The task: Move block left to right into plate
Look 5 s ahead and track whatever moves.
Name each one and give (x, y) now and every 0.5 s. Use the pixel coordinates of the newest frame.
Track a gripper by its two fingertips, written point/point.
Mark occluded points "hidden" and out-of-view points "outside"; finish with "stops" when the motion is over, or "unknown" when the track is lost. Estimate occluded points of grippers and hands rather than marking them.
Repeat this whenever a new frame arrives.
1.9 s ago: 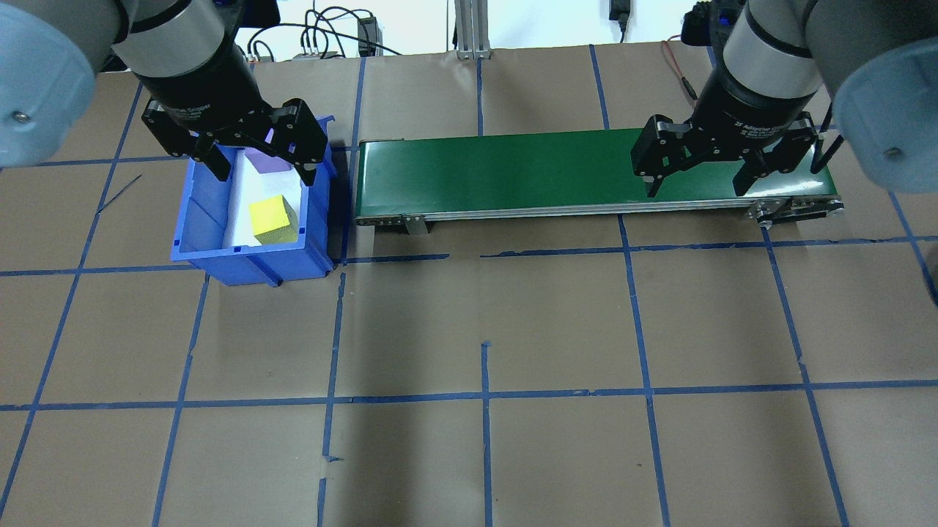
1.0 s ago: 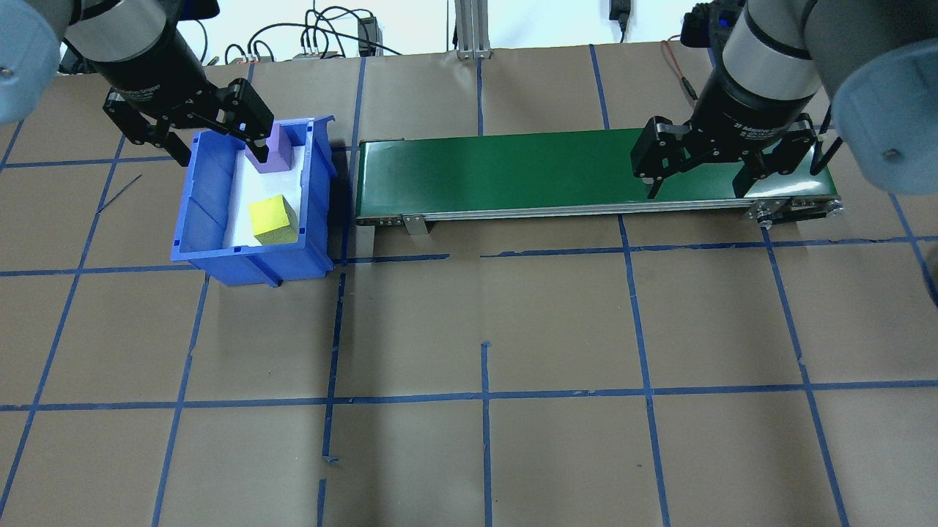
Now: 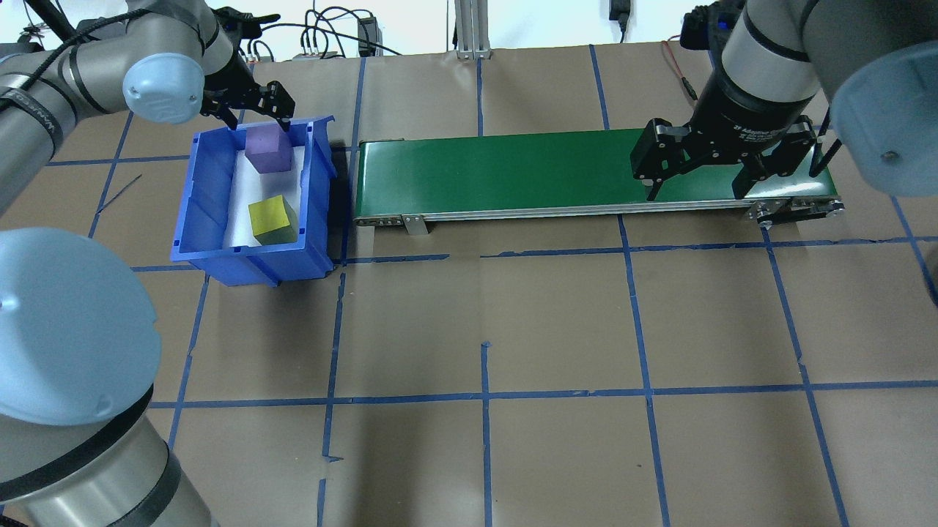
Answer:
purple block: (268, 148) (268, 148) (267, 148) (243, 120) (314, 107) (385, 140) (401, 164) (419, 163) (439, 161) (458, 161) (478, 160)
robot's left gripper: (237, 125)/(286, 127) (249, 140)/(288, 142) (266, 155)/(284, 156) (241, 125)/(262, 126) (300, 107)/(323, 108) (372, 140)/(407, 146) (373, 156)/(424, 163) (350, 124)/(408, 131) (265, 137)/(324, 140) (207, 168)/(265, 159) (226, 198)/(279, 181)
robot's right gripper: (650, 193)/(732, 193) (648, 194)/(729, 194) (646, 195)/(728, 196) (646, 195)/(727, 195) (647, 194)/(728, 195) (648, 194)/(728, 195) (653, 190)/(734, 190) (679, 149)/(761, 148) (736, 105)/(802, 118) (735, 133)/(785, 144) (737, 150)/(778, 159)

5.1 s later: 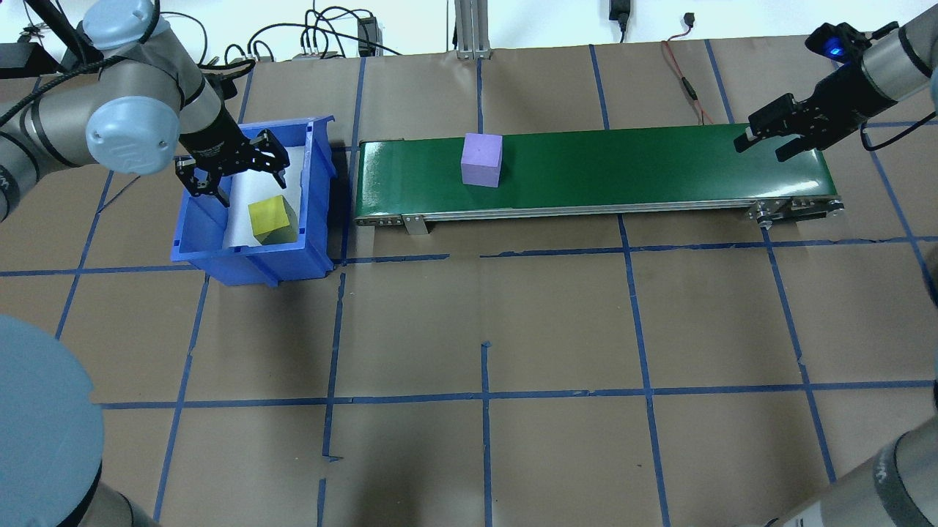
purple block: (482, 160) (502, 158) (521, 158) (541, 157) (561, 155) (580, 155) (600, 154) (621, 154) (641, 152) (662, 151) (680, 151)
yellow block: (274, 220) (274, 220) (273, 220) (262, 203) (247, 142) (326, 133) (377, 167) (394, 171) (415, 168) (434, 167) (453, 167)
robot's left gripper: (229, 202)/(282, 186) (241, 213)/(291, 197) (265, 231)/(289, 224) (262, 218)/(282, 213) (238, 145)/(260, 140) (324, 126)/(347, 126) (369, 166)/(404, 170) (366, 159)/(417, 164) (341, 120)/(401, 126) (268, 136)/(342, 141) (252, 163)/(327, 167)
robot's right gripper: (735, 147)/(774, 157) (716, 132)/(746, 143) (720, 119)/(752, 135) (715, 130)/(750, 149) (709, 130)/(744, 149) (705, 135)/(740, 154) (704, 139)/(738, 158) (704, 137)/(739, 156) (704, 135)/(738, 155) (705, 129)/(741, 152) (700, 126)/(737, 148)

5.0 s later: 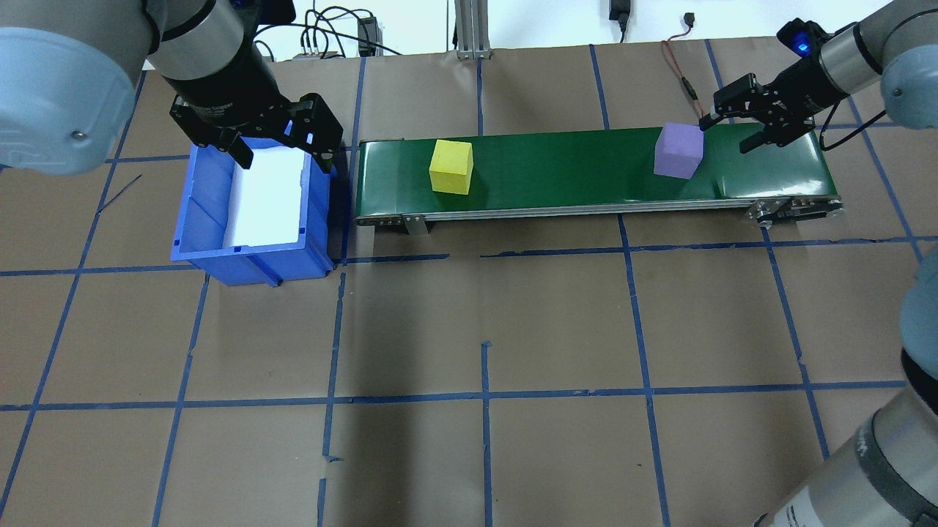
purple block: (679, 151) (700, 149) (719, 149) (738, 148) (763, 153) (835, 149) hidden hidden hidden hidden hidden
yellow block: (451, 167) (471, 166) (491, 165) (511, 164) (531, 163) (549, 162) (567, 161) (587, 160) (607, 160) (627, 158) (646, 158)
robot's left gripper: (252, 163)/(327, 167) (243, 157)/(318, 160) (227, 154)/(304, 156) (229, 162)/(306, 164) (233, 167)/(309, 168) (235, 166)/(311, 167) (234, 166)/(311, 167) (234, 167)/(311, 168) (234, 173)/(311, 174) (236, 178)/(311, 180) (239, 188)/(313, 191)
robot's right gripper: (700, 126)/(738, 148) (691, 125)/(731, 146) (697, 128)/(739, 147) (712, 136)/(747, 148) (742, 156)/(755, 159) (821, 156)/(836, 155) outside outside outside outside (796, 126)/(847, 142)

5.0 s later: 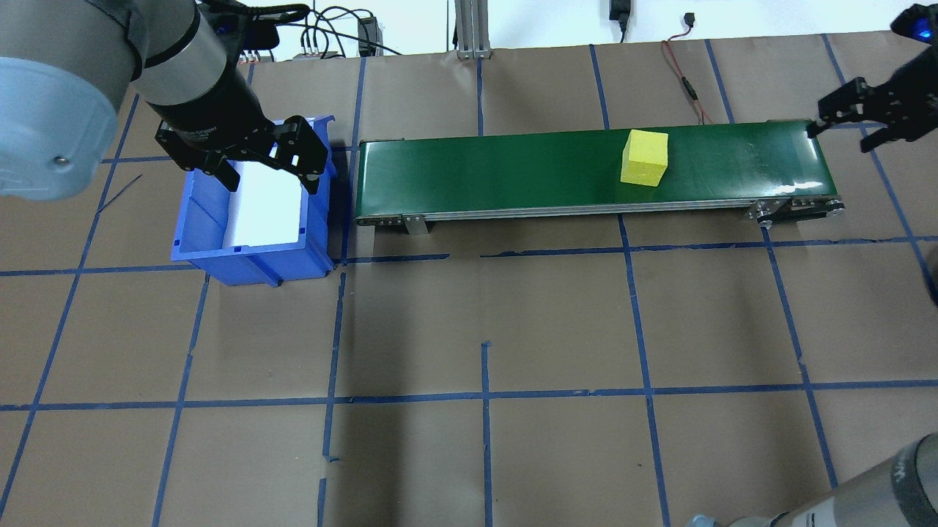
yellow block: (645, 158) (664, 157) (683, 155) (701, 155) (715, 154) (764, 166) (877, 198) hidden hidden hidden hidden
robot's left gripper: (239, 187)/(313, 189) (243, 202)/(316, 205) (246, 189)/(318, 191) (242, 171)/(316, 173) (234, 164)/(310, 166) (218, 157)/(297, 158) (208, 164)/(288, 165) stops
robot's right gripper: (809, 133)/(860, 147) (709, 93)/(753, 121) (693, 110)/(737, 139) (689, 117)/(732, 145) (689, 144)/(718, 162) (720, 152)/(739, 159) (835, 181)/(851, 180) outside outside outside outside

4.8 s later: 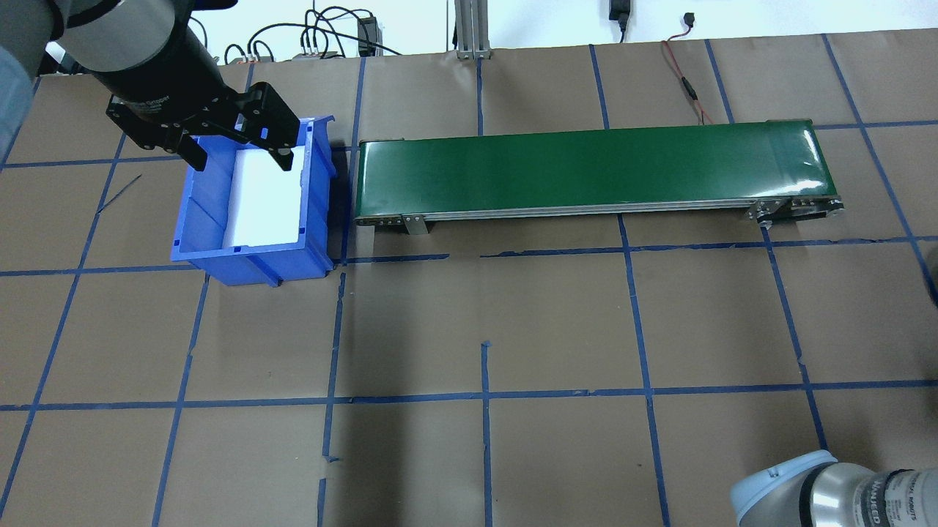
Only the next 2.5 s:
robot's right gripper: outside outside outside (809, 231)/(882, 236) (696, 197)/(776, 202) (646, 202)/(730, 203)

